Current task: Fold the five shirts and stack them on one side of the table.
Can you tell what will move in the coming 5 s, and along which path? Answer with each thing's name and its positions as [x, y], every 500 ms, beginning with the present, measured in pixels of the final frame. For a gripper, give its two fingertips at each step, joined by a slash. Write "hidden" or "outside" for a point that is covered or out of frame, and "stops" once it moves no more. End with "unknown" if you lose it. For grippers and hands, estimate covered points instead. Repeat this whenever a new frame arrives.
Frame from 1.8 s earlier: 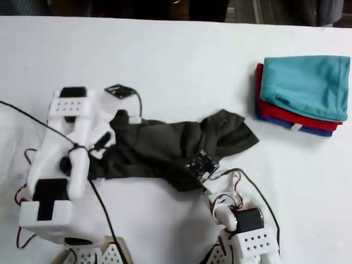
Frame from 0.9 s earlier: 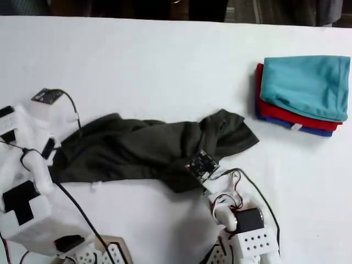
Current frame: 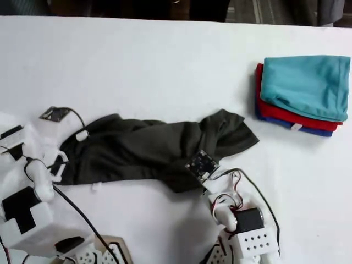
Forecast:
dark green printed T-shirt: [153, 152] [153, 153] [158, 149] [161, 152] [162, 153] [162, 153] [162, 154] [162, 151] [163, 151] [164, 153] [166, 155]
left gripper: [67, 177]/[56, 185] [68, 180]/[63, 183] [83, 172]/[79, 175] [83, 172]/[79, 175] [84, 172]/[80, 175] [84, 172]/[80, 175] [84, 172]/[80, 175] [84, 172]/[80, 175] [85, 171]/[81, 175] [87, 170]/[83, 174] [89, 169]/[85, 173]
right gripper: [194, 182]/[198, 179] [194, 182]/[198, 179] [222, 166]/[227, 163] [224, 161]/[236, 155] [210, 157]/[230, 149] [213, 166]/[231, 158] [218, 170]/[227, 166] [222, 145]/[235, 140] [222, 147]/[238, 140] [221, 156]/[238, 149] [221, 166]/[239, 157]

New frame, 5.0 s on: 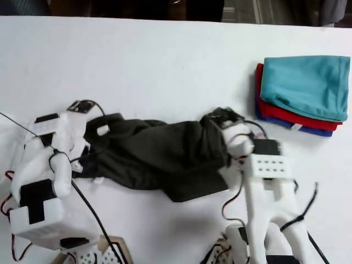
dark green printed T-shirt: [166, 155] [166, 155] [166, 155] [166, 155] [165, 155] [164, 155] [164, 155] [164, 150] [163, 146] [165, 139] [169, 128]
left gripper: [89, 169]/[85, 173] [89, 169]/[85, 173] [89, 169]/[85, 173] [89, 169]/[85, 173] [89, 169]/[85, 173] [89, 169]/[85, 173] [89, 169]/[85, 173] [89, 165]/[86, 168] [86, 154]/[82, 158] [80, 133]/[76, 136] [79, 113]/[75, 116]
right gripper: [221, 166]/[239, 157] [205, 166]/[224, 157] [206, 169]/[224, 160] [207, 172]/[224, 163] [203, 180]/[213, 173] [197, 175]/[211, 167] [201, 177]/[208, 173] [210, 161]/[215, 158] [217, 146]/[222, 143] [223, 129]/[228, 127] [235, 100]/[241, 98]

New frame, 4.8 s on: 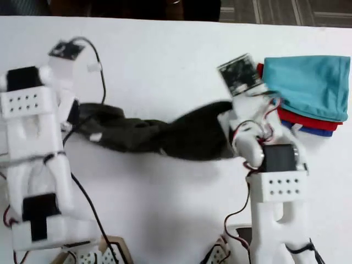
dark green printed T-shirt: [167, 131] [171, 123] [174, 114] [180, 131] [177, 133] [172, 138] [177, 139] stops
left gripper: [80, 117]/[76, 120] [77, 107]/[73, 110] [74, 96]/[69, 100] [90, 134]/[84, 136] [87, 131]/[68, 134] [110, 131]/[88, 129] [122, 141]/[101, 137] [119, 162]/[98, 152] [117, 153]/[98, 145] [112, 149]/[95, 141] [109, 149]/[97, 143]
right gripper: [228, 109]/[234, 107] [245, 86]/[251, 84] [261, 63]/[268, 61] [249, 93]/[255, 91] [249, 96]/[255, 94] [257, 126]/[262, 124] [254, 130]/[259, 128] [250, 130]/[255, 128] stops

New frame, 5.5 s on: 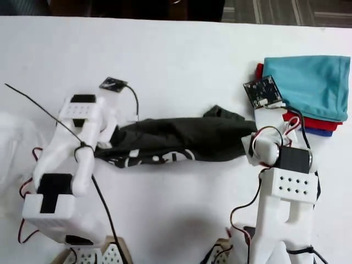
dark green printed T-shirt: [177, 139] [171, 138] [172, 120] [173, 124] [174, 127] [178, 128] [183, 128] [178, 145] [169, 167] [168, 153] [162, 132]
left gripper: [114, 147]/[111, 146] [111, 128]/[106, 127] [89, 99]/[85, 100] [54, 88]/[48, 89] [18, 76]/[11, 78] [13, 78]/[5, 79] [15, 82]/[7, 84] [11, 95]/[5, 97] [3, 110]/[0, 114] [16, 101]/[13, 105] [49, 77]/[44, 80]
right gripper: [250, 130]/[255, 128] [252, 127]/[257, 125] [262, 85]/[268, 83] [290, 88]/[299, 87] [318, 91]/[329, 91] [328, 92]/[340, 93] [334, 93]/[345, 94] [340, 115]/[349, 117] [345, 142]/[351, 146] [328, 117]/[335, 120] [286, 75]/[292, 76]

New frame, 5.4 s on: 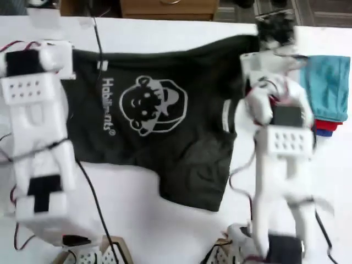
dark green printed T-shirt: [158, 116] [159, 129] [159, 136] [160, 142] stops
left gripper: [75, 58]/[70, 59] [84, 69]/[79, 70] [85, 97]/[80, 99] [80, 139]/[75, 141] [79, 147]/[75, 149] [81, 154]/[75, 157] [80, 141]/[69, 145] [75, 109]/[60, 114] [90, 101]/[78, 104] [93, 100]/[86, 102] [87, 100]/[82, 102]
right gripper: [252, 41]/[259, 40] [239, 62]/[244, 61] [232, 90]/[237, 87] [227, 139]/[232, 136] [227, 160]/[232, 157] [226, 173]/[234, 169] [224, 174]/[239, 165] [226, 148]/[245, 138] [203, 127]/[224, 118] [192, 117]/[207, 110] [198, 115]/[204, 112]

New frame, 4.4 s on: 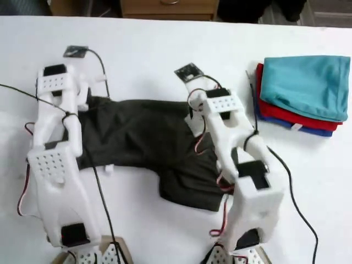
left gripper: [94, 101]/[86, 103] [88, 97]/[84, 99] [82, 111]/[75, 112] [82, 136]/[72, 139] [77, 153]/[67, 156] [74, 153]/[66, 156] [70, 153]/[63, 156] [65, 153]/[59, 157] [66, 145]/[54, 151] [75, 161]/[63, 163] [76, 166]/[67, 168]
right gripper: [190, 117]/[208, 109] [197, 116]/[203, 113] [202, 112]/[208, 109] [205, 109]/[210, 106] [205, 109]/[210, 106] [202, 108]/[213, 103] [204, 107]/[216, 102] [208, 106]/[219, 102] [200, 99]/[217, 92] [197, 97]/[216, 90] [196, 102]/[215, 94]

